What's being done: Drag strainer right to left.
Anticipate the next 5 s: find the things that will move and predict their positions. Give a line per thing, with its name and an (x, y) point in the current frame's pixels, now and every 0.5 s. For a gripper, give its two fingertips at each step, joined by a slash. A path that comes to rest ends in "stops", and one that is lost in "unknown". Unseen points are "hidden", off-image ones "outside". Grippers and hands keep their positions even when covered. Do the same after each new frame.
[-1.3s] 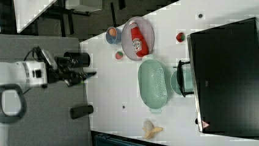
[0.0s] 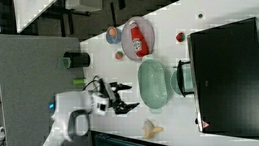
green oval strainer: (153, 84) (153, 84) (152, 84) (150, 84) (144, 85) (138, 85) (130, 87) (123, 88) (117, 89) (112, 88) (109, 87)
robot gripper: (132, 87)/(140, 103) (143, 79)/(148, 95) (149, 76)/(153, 92) (150, 77)/(153, 93) (143, 78)/(146, 94) (137, 80)/(139, 94) (129, 81)/(131, 95) (123, 81)/(124, 95) (118, 82)/(119, 96) (113, 81)/(114, 95) (109, 81)/(111, 95)

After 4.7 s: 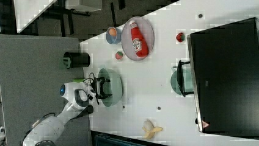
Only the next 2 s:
green oval strainer: (110, 87) (108, 87) (107, 88) stops
robot gripper: (110, 80)/(113, 94) (109, 82)/(110, 95) (102, 81)/(104, 94) (95, 79)/(97, 93) (91, 79)/(93, 92)

